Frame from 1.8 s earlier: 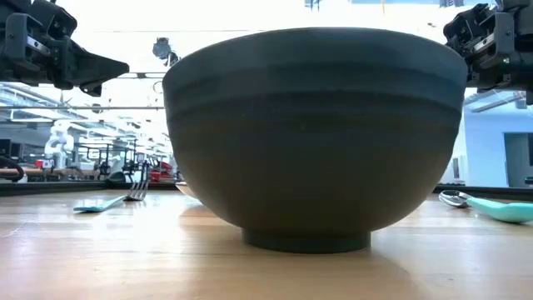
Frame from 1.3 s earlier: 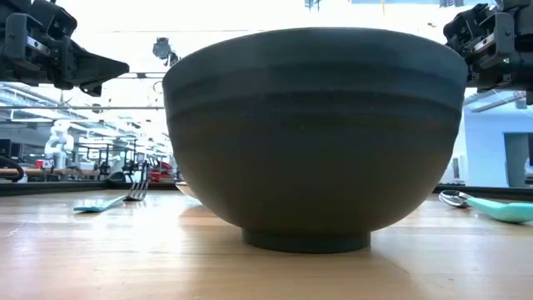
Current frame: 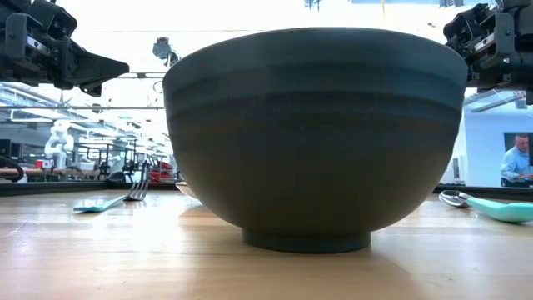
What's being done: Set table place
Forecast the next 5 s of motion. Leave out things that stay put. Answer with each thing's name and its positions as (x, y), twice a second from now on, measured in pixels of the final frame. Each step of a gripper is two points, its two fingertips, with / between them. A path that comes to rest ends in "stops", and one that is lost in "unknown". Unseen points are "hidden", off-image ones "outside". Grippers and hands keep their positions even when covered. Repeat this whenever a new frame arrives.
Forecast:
robot's left gripper: (129, 69)/(128, 69) (129, 69)/(128, 69) (129, 68)/(128, 67) (129, 65)/(129, 64) (129, 62)/(129, 61) (133, 49)/(132, 49) (134, 56)/(134, 56) (134, 54)/(134, 54) (135, 57)/(135, 56) (136, 61)/(136, 61) (133, 44)/(133, 44)
robot's right gripper: (397, 73)/(397, 73) (397, 73)/(397, 73) (396, 73)/(396, 73) (397, 73)/(397, 73) (397, 62)/(397, 62) (394, 52)/(394, 52) (376, 44)/(373, 56) (356, 40)/(353, 56) (346, 19)/(339, 41) (343, 22)/(331, 50) (345, 50)/(333, 81)

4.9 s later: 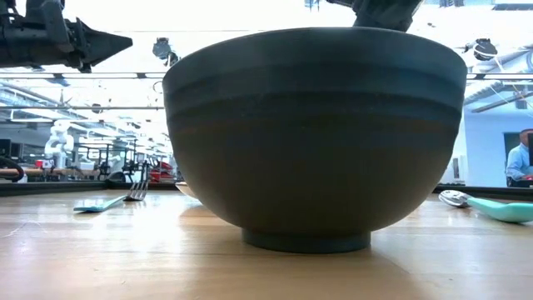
black bowl: (314, 133) (314, 133) (314, 133) (314, 133) (314, 133) (314, 133) (318, 134) (329, 132) (352, 112) (360, 63) (348, 8)
robot's left gripper: (133, 42)/(133, 41) (135, 53)/(135, 52) (135, 57)/(135, 57) (136, 60)/(136, 60) stops
robot's right gripper: (344, 53)/(333, 81) (328, 13)/(315, 58) (318, 88)/(316, 122) (334, 108)/(330, 139) (332, 135)/(330, 163) (330, 130)/(330, 161) (337, 170)/(335, 191) (327, 165)/(328, 183) (319, 175)/(319, 176) (292, 96)/(292, 97) (319, 69)/(319, 69)

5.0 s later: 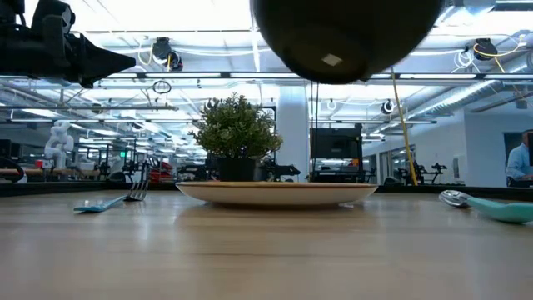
black bowl: (348, 8) (355, 17) (357, 14) (355, 10) (353, 7) (360, 15) (368, 24) (374, 33) (372, 37) (369, 46) (365, 60)
robot's right gripper: (319, 69)/(319, 69) (329, 67)/(329, 67) (330, 62)/(329, 63) (329, 49)/(329, 50) (333, 42)/(333, 43) (343, 46)/(343, 47) (350, 54)/(350, 54) (359, 68)/(359, 68) (356, 71)/(356, 72) (359, 91)/(359, 91) (356, 96)/(356, 96)

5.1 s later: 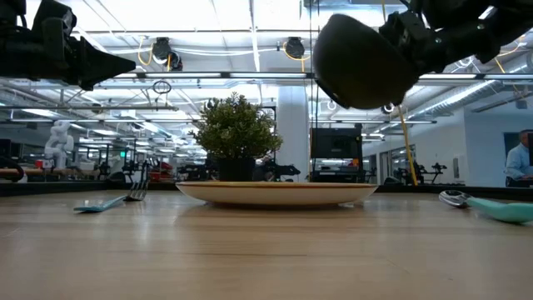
black bowl: (364, 63) (342, 72) (330, 81) (319, 90) (306, 92) (291, 107) (278, 132) (277, 132) (276, 153) (276, 154) (277, 163)
robot's right gripper: (351, 89)/(351, 89) (329, 102)/(329, 102) (321, 108)/(321, 108) (315, 122)/(315, 122) (298, 118)/(298, 118) (283, 133)/(283, 133) (276, 149)/(276, 149) (279, 151)/(279, 151) (278, 160)/(278, 160) (278, 160)/(279, 161) (280, 168)/(280, 168)

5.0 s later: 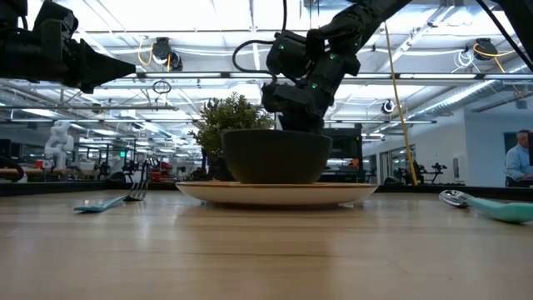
black bowl: (277, 163) (280, 164) (279, 162) (280, 160) (283, 162) (288, 166) (287, 165) stops
robot's right gripper: (280, 168)/(280, 168) (285, 171)/(285, 171) (290, 176)/(290, 176) (287, 176)/(287, 176) (296, 171)/(297, 171) (292, 169)/(292, 169) (292, 173)/(292, 173) stops

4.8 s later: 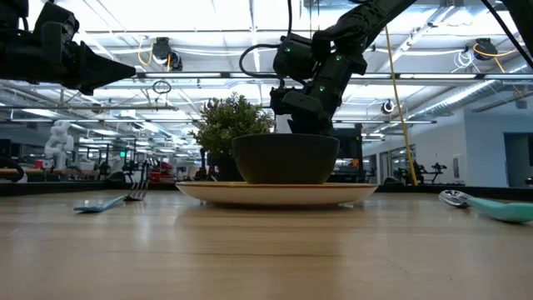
robot's right gripper: (292, 174)/(292, 174) (293, 179)/(294, 179) (295, 178)/(296, 178) (294, 173)/(295, 173) (291, 170)/(293, 172) (289, 162)/(293, 165) (292, 82)/(293, 86) (307, 38)/(306, 38) (346, 66)/(346, 66) (366, 83)/(366, 83) (387, 84)/(387, 84)

